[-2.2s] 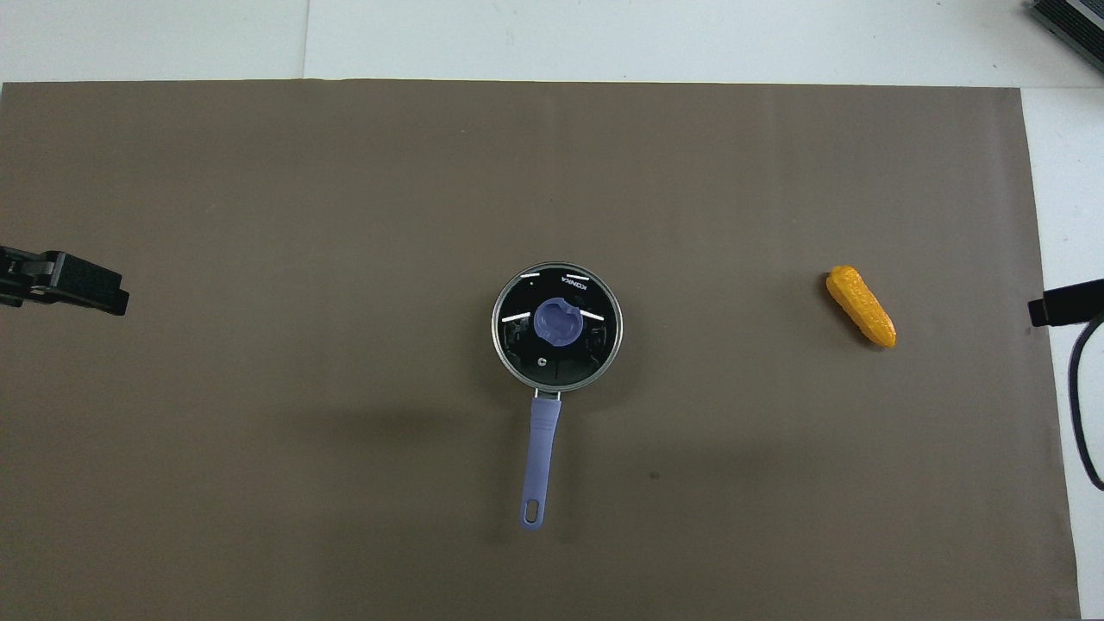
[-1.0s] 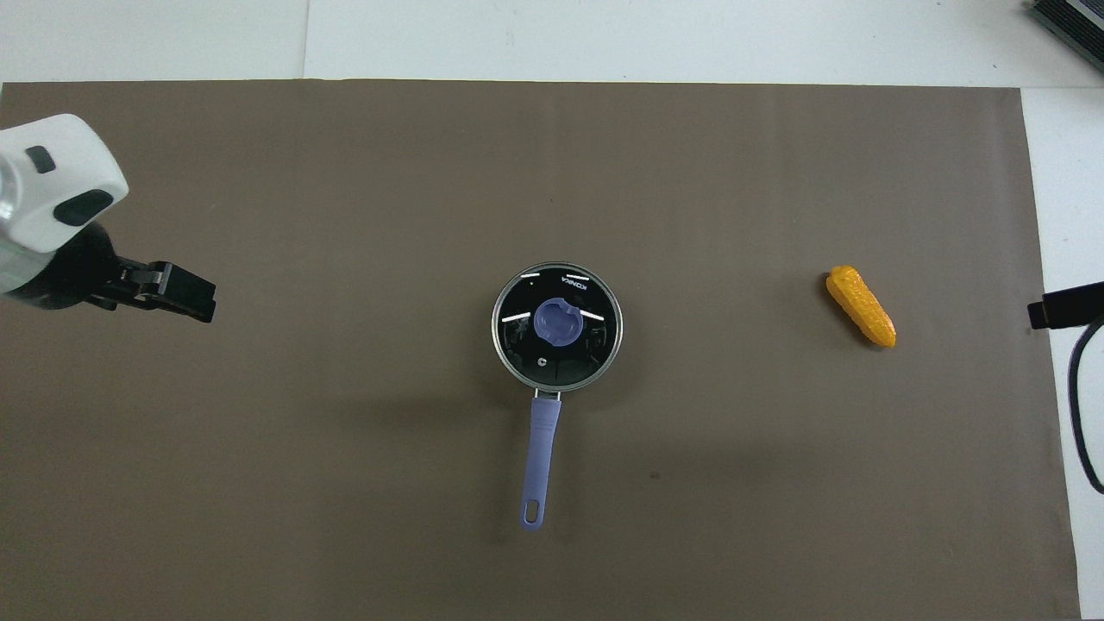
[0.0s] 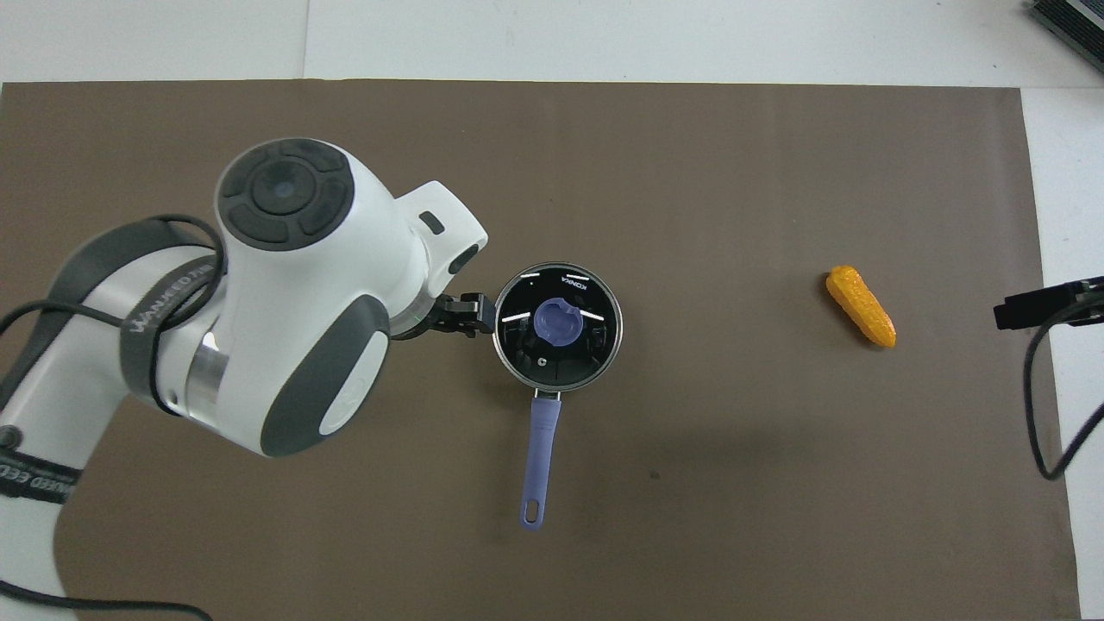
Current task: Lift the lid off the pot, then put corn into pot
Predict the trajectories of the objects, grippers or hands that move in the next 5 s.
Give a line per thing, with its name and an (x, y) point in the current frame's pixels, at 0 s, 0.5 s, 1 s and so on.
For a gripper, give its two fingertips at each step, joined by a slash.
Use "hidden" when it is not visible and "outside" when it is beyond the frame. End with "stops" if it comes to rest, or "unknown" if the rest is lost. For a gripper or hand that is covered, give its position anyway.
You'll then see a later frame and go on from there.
glass lid with blue knob: (557, 326) (557, 326) (557, 326) (557, 326) (554, 328) (551, 329) (530, 322) (452, 282) (329, 278) (231, 308) (190, 355)
yellow corn cob: (861, 305) (861, 305) (861, 305) (861, 305) (859, 307) (856, 309) (861, 303) (857, 294) (761, 298) (699, 302) hidden
robot's left gripper: (465, 325)/(386, 321) (554, 338)/(482, 339) (592, 325)/(523, 331) (596, 316)/(529, 323) (585, 314)/(526, 321) (577, 318)/(533, 322) (558, 312)/(514, 318) (485, 263)/(439, 272) (352, 249)/(304, 254) (254, 296)/(207, 298) (195, 346)/(152, 347)
robot's right gripper: (1102, 306)/(1008, 318) (957, 261)/(891, 286) (903, 261)/(858, 296) (880, 280)/(839, 315) (855, 296)/(838, 311) (854, 296)/(838, 311) (858, 292)/(840, 306) (861, 282)/(836, 293) (773, 284)/(744, 290) (672, 296)/(642, 299) (584, 305)/(556, 307)

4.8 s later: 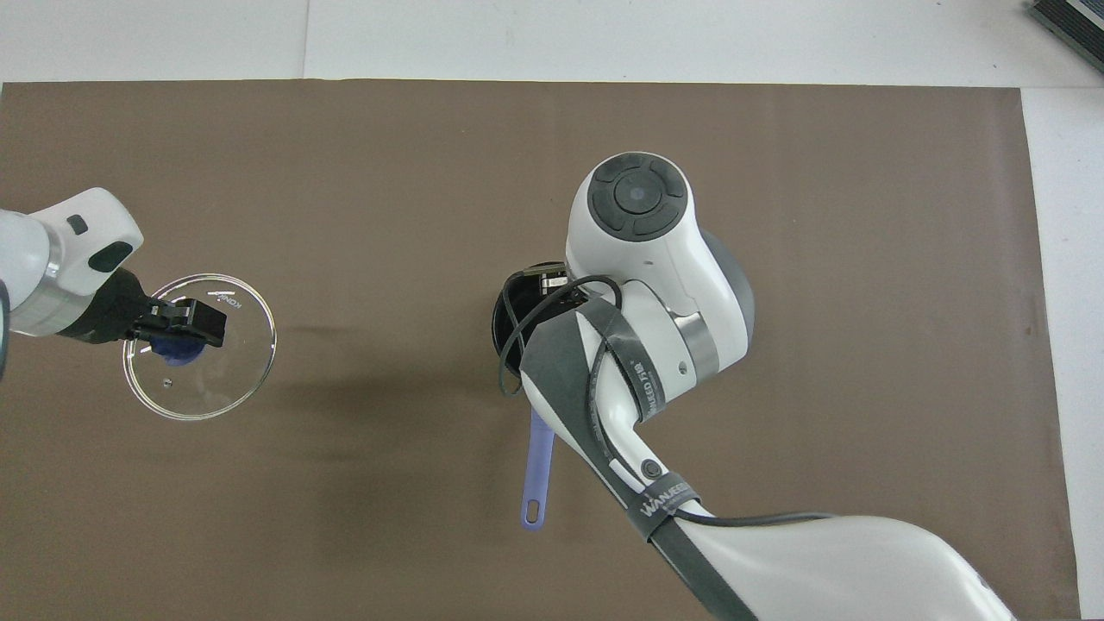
glass lid with blue knob: (198, 347) (179, 366) (181, 381) (190, 378) stops
robot's left gripper: (220, 336)/(176, 336) (194, 358)/(155, 359) (195, 372)/(157, 374) (202, 370)/(163, 372) (188, 338)/(128, 340) (211, 300)/(142, 301) (229, 279)/(154, 279) (173, 274)/(85, 273) (145, 286)/(51, 284) (130, 308)/(35, 301) (108, 311)/(7, 304)
robot's right gripper: (611, 296)/(583, 298) (582, 310)/(555, 312) (570, 315)/(543, 318) (565, 321)/(538, 324) (593, 314)/(529, 319) (692, 287)/(617, 285) (870, 286)/(785, 286) (1028, 303)/(937, 309) outside/(1007, 319) outside/(1054, 324) outside/(1071, 323)

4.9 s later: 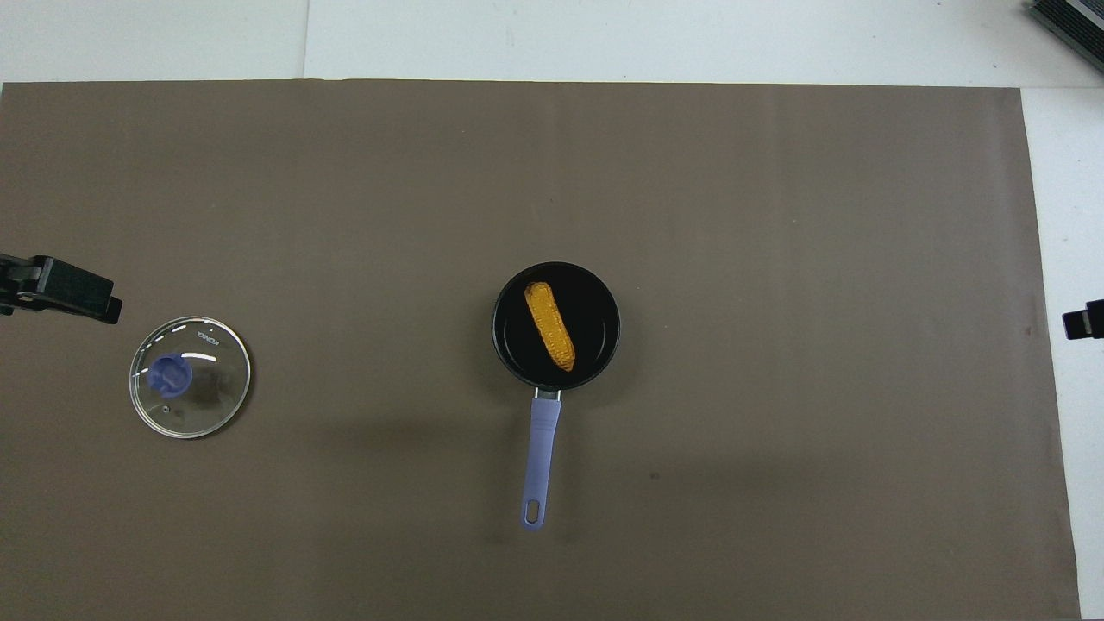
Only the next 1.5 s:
robot's right gripper: outside/(1075, 325) outside/(1030, 322) outside/(1032, 326) outside/(1034, 331)

